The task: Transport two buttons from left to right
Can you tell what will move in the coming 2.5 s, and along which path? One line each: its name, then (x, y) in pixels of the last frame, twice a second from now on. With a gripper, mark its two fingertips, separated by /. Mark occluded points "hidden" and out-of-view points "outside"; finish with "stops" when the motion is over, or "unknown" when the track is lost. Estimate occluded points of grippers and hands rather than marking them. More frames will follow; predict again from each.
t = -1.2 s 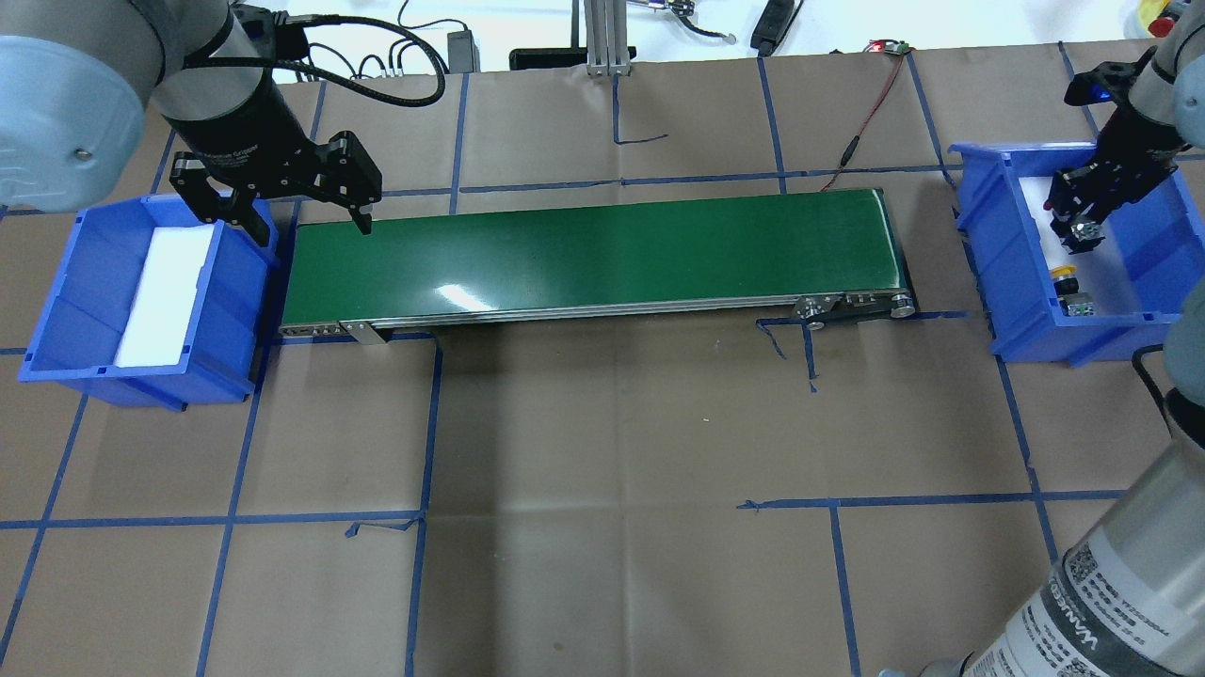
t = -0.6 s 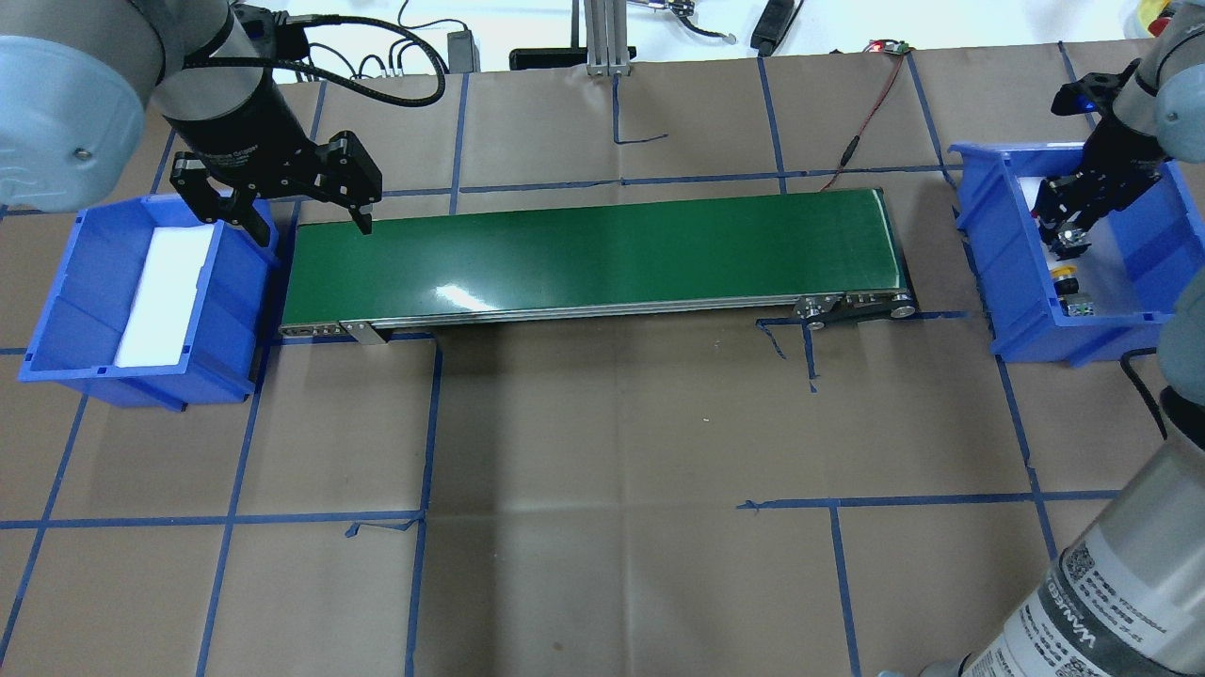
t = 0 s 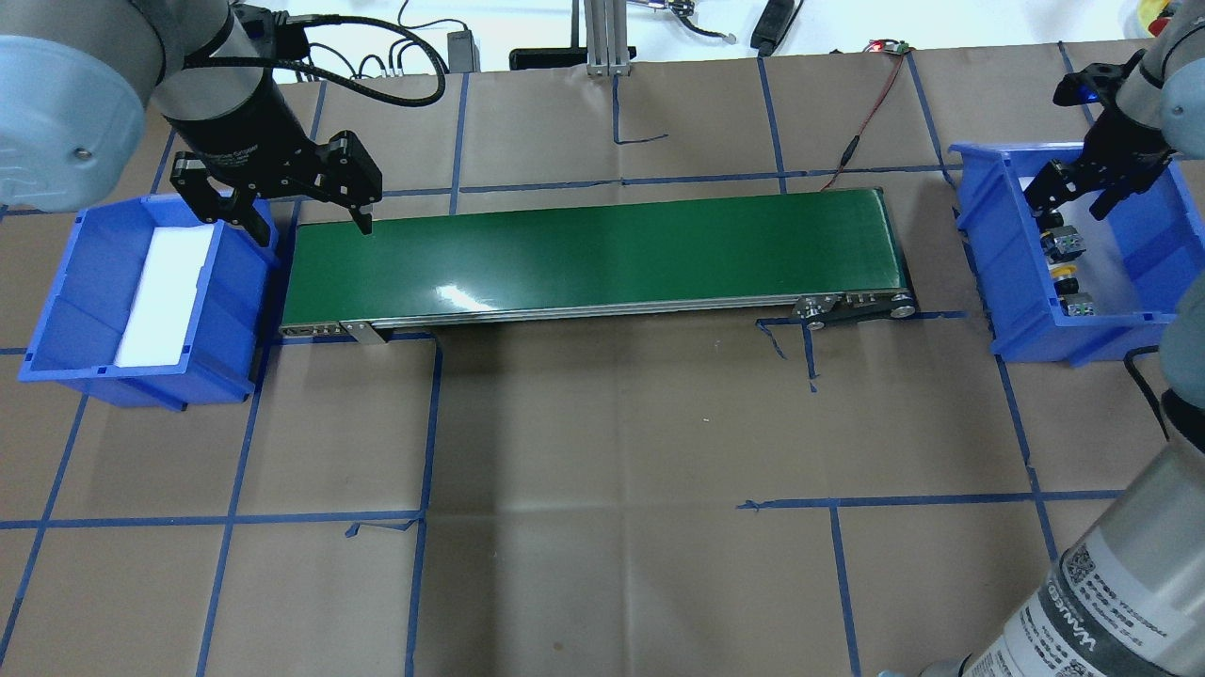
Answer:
robot's right gripper: (1034, 222)/(1096, 213) (1067, 171)/(1140, 162) (976, 100)/(1068, 109) (832, 189)/(930, 198) (814, 233)/(910, 240) (812, 238)/(908, 244)

